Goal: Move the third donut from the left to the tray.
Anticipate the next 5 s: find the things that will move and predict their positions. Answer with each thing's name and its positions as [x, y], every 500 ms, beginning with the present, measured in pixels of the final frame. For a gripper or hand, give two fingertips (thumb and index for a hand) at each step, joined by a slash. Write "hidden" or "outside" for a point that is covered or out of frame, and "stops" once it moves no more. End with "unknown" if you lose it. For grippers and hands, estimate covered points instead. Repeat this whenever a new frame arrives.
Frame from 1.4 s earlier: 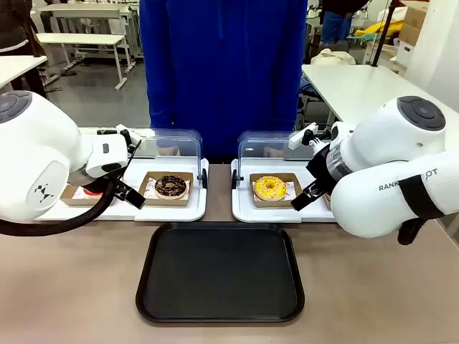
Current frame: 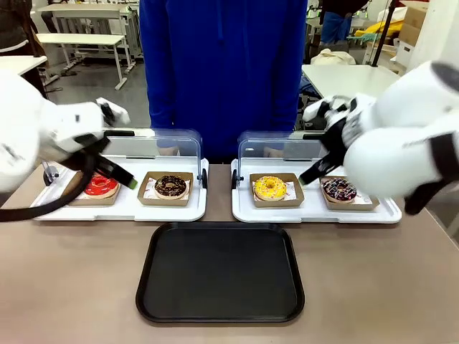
robot's left gripper: [134, 187]/[110, 173] [37, 146]/[33, 133] outside outside/[3, 129] stops
robot's right gripper: [327, 166]/[301, 180] [406, 120]/[389, 130] [450, 118]/[445, 130] [449, 122]/[446, 133] [446, 128]/[443, 137] [449, 126]/[447, 135] stops

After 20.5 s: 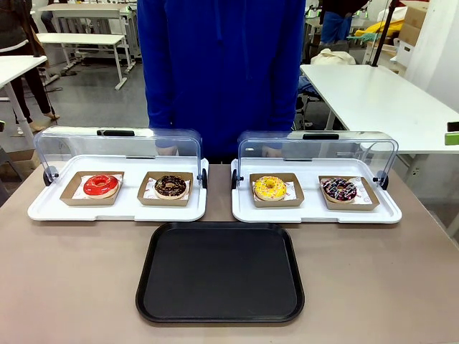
hand on the left: [174, 157]/[169, 165] [174, 157]/[169, 165] [174, 159]/[169, 167] [172, 160]/[166, 168] [166, 161]/[161, 169] [158, 161]/[153, 169] outside [168, 159]/[163, 167] [172, 159]/[167, 166] stops
hand on the right: [265, 158]/[270, 166] [265, 158]/[270, 166] [283, 98]/[278, 113] [278, 109]/[276, 126] [274, 118]/[275, 137] stops
robot's right gripper: [450, 127]/[448, 137] [450, 127]/[448, 137] [450, 127]/[448, 137] [450, 127]/[448, 137] [450, 127]/[448, 137] [450, 127]/[448, 137] [450, 127]/[448, 137] [451, 126]/[448, 136] [442, 85]/[441, 98] [374, 75]/[376, 93] [331, 97]/[330, 120]

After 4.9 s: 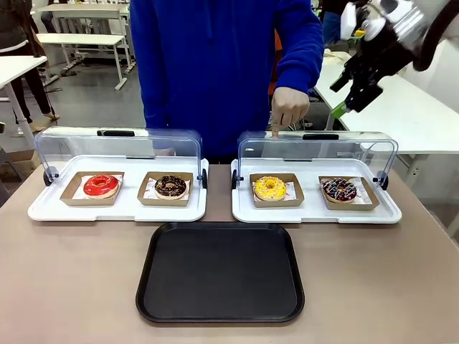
robot's right gripper: [333, 92]/[333, 114] [332, 99]/[331, 122] [324, 111]/[324, 135] [309, 147]/[310, 171] [304, 159]/[306, 185] [301, 171]/[304, 198] [298, 172]/[302, 200] [298, 176]/[301, 203] [292, 183]/[296, 209] [294, 184]/[298, 209] [291, 190]/[294, 209]

